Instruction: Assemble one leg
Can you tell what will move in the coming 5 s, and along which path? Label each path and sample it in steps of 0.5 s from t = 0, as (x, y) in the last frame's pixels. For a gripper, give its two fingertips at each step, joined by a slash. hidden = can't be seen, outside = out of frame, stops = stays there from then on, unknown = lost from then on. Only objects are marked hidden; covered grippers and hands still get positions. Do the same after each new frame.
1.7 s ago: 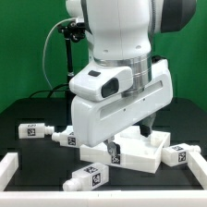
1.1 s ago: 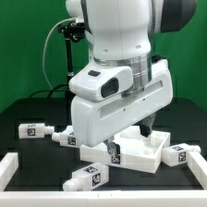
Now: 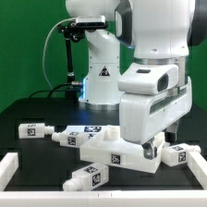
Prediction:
gripper: (154, 155)/(169, 142) (177, 146)/(187, 133) (177, 146)/(187, 134) (179, 151)/(180, 140) (182, 156)/(182, 143) (182, 155)/(182, 144) (182, 156)/(181, 144) (184, 155)/(181, 143) (179, 152)/(176, 140) (175, 158)/(174, 145) (177, 165)/(175, 151)

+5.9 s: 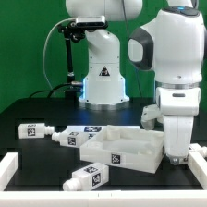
white table leg with tags: (189, 154) (153, 120) (146, 117) (105, 118) (81, 120) (63, 123) (47, 124) (35, 122) (32, 123) (38, 129) (39, 131)
gripper: (176, 161)/(175, 154) (138, 117)/(139, 112) (130, 123)/(132, 117) (78, 128)/(76, 121) (74, 130)/(73, 122) (53, 135)/(46, 128) (45, 138)/(38, 131) (26, 131)/(19, 127) (26, 140)/(20, 135) (32, 147)/(27, 138) (33, 148)/(27, 141)

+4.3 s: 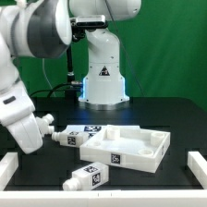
white table leg with tags: (37, 128) (40, 130) (37, 131) (39, 139) stops
gripper: (28, 144)/(23, 137) (33, 147)/(27, 139) (32, 148)/(25, 141) (34, 151)/(22, 137) (32, 137)/(21, 124) (62, 123)/(57, 105) (70, 124)/(66, 106) (83, 119)/(88, 101) (97, 125)/(104, 106) (113, 123)/(122, 107) (125, 129)/(134, 115)

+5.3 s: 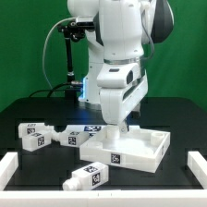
white square tabletop: (126, 148) (125, 149) (124, 150) (126, 151) (138, 150) (145, 153) (148, 158) (153, 165) (155, 168) (158, 174) (158, 175)
white table leg with tags: (87, 178) (87, 178) (87, 178) (87, 178) (87, 178) (86, 178) (84, 178) (82, 179) stops
gripper: (126, 131)/(135, 119) (133, 140)/(142, 129) (135, 139)/(142, 130) (139, 135)/(140, 134) (147, 130)/(147, 129) (146, 132)/(146, 131) (140, 138)/(140, 137) (145, 144)/(145, 143) (147, 147)/(147, 146) (151, 154)/(151, 153) (151, 155)/(151, 154)

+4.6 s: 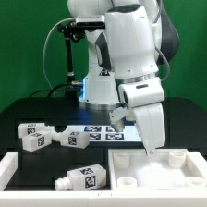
gripper: (151, 155)/(151, 154) (151, 155)/(150, 154) (148, 153)/(143, 145) (129, 126)/(125, 119) (126, 127)/(123, 119) (79, 130)/(85, 121) (79, 134)/(86, 125) (84, 146)/(94, 135) (74, 146)/(84, 135) (77, 143)/(81, 138) (79, 144)/(84, 139)

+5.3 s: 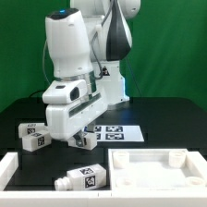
white table leg with tags: (80, 140) (80, 140) (84, 139) (90, 138) (106, 138) (122, 138) (145, 138) (147, 139) (150, 139) stops
gripper: (84, 145)/(90, 140) (84, 145)/(90, 140) (82, 144)/(91, 139) (85, 144)/(95, 139) (107, 144)/(118, 141) (117, 145)/(128, 142) (147, 144)/(158, 141) (144, 146)/(164, 140) (141, 147)/(167, 139) (139, 138)/(166, 130) (137, 129)/(162, 121)

